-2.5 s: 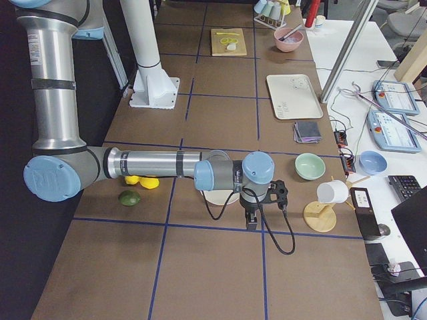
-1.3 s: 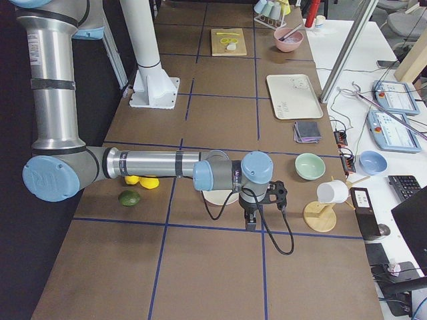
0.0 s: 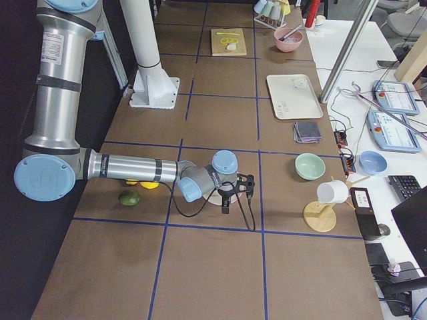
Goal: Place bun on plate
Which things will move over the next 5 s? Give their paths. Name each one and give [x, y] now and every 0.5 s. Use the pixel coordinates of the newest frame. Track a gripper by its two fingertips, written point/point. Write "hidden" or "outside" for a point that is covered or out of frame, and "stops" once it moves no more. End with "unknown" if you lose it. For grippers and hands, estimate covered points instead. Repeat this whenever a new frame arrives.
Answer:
round cream plate: [222, 187] [222, 187] [222, 186] [222, 185] [226, 179] [241, 146] [250, 115] [244, 93] [237, 94] [234, 94] [233, 94]
robot's right gripper: [230, 191]/[228, 210] [222, 196]/[220, 214] [220, 201]/[219, 214] [221, 203]/[221, 205] [227, 192]/[227, 193] [246, 158]/[246, 160] [249, 118]/[249, 119] [237, 105]/[237, 105] [231, 104]/[230, 105] [228, 103]/[228, 104] [230, 99]/[227, 107]

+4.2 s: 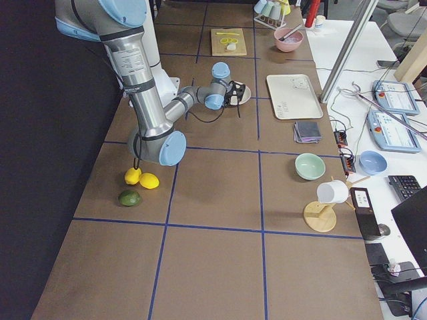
robot's left gripper: outside outside outside outside [235, 10]/[236, 15] [229, 30]/[231, 37] [229, 41]/[230, 48] [228, 43]/[230, 50] stops
robot's right gripper: [229, 104]/[229, 105] [228, 103]/[228, 104] [231, 95]/[227, 107] [236, 94]/[232, 107] [243, 101]/[241, 113] [250, 114]/[251, 127] [251, 130]/[254, 146] [251, 135]/[254, 151] stops

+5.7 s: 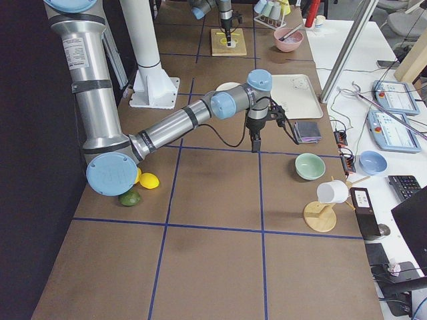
small white bun: [232, 44] [232, 49] [232, 59] [232, 72] [233, 86] [233, 93] stops
robot's left gripper: [229, 44]/[229, 46] [230, 48]/[230, 50] [228, 70]/[229, 72] [229, 87]/[230, 89] [231, 93]/[232, 95] [231, 92]/[232, 96] [230, 89]/[232, 96] [233, 75]/[235, 85] [237, 50]/[238, 58] [245, 26]/[244, 34] [249, 3]/[247, 10]
robot's right gripper: [251, 136]/[254, 152] [248, 139]/[250, 156] [246, 143]/[247, 160] [246, 143]/[247, 161] [246, 144]/[247, 161] [246, 144]/[248, 161] [247, 144]/[248, 161] [248, 151]/[251, 168] [247, 185]/[251, 207] [239, 201]/[241, 225] [236, 204]/[238, 229]

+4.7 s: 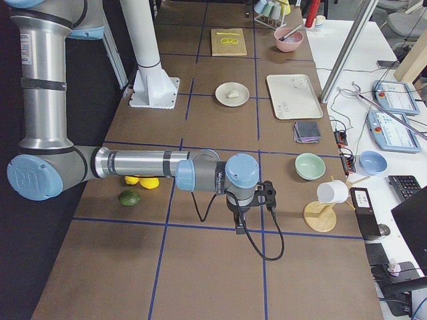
robot's left gripper: [247, 14]/[246, 22] outside/[247, 2] outside outside stops

